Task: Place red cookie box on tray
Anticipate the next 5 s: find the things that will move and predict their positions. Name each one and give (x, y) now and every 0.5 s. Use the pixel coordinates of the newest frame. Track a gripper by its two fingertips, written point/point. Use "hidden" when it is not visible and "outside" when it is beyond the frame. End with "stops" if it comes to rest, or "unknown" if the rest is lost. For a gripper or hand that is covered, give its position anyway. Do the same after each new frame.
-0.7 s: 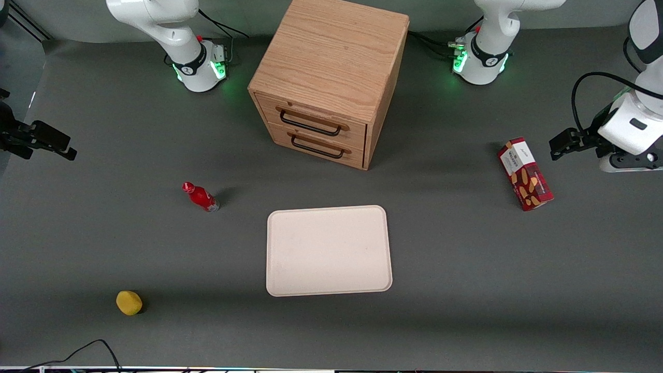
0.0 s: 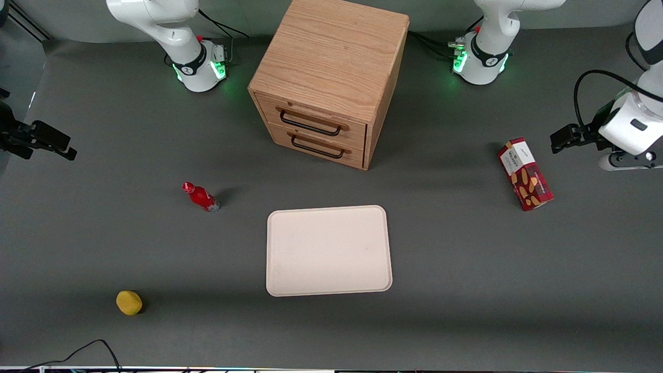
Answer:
red cookie box: (525, 174) (525, 174) (525, 174) (525, 174) (525, 174) (525, 174) (525, 168) (531, 147) (489, 150) (413, 183) (366, 219)
gripper: (555, 150)/(596, 147) (555, 162)/(591, 157) (536, 171)/(566, 166) (522, 175)/(550, 170) (517, 180)/(544, 176) (521, 181)/(533, 179) (521, 175)/(528, 174) (534, 155)/(544, 154) (490, 151)/(501, 149) (405, 199)/(414, 195) (360, 226)/(369, 221)

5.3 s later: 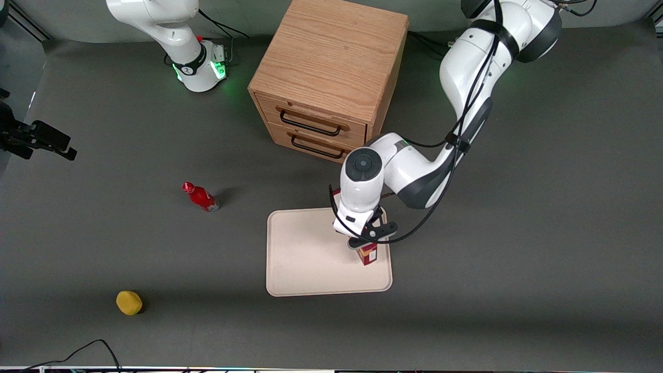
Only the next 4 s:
gripper: (352, 232)/(361, 228) (358, 245)/(367, 241) (356, 245)/(365, 241) (355, 246)/(366, 242) (347, 247)/(374, 238) (354, 232)/(383, 223) (401, 208)/(436, 205) (499, 180)/(538, 181) (549, 155)/(589, 153)

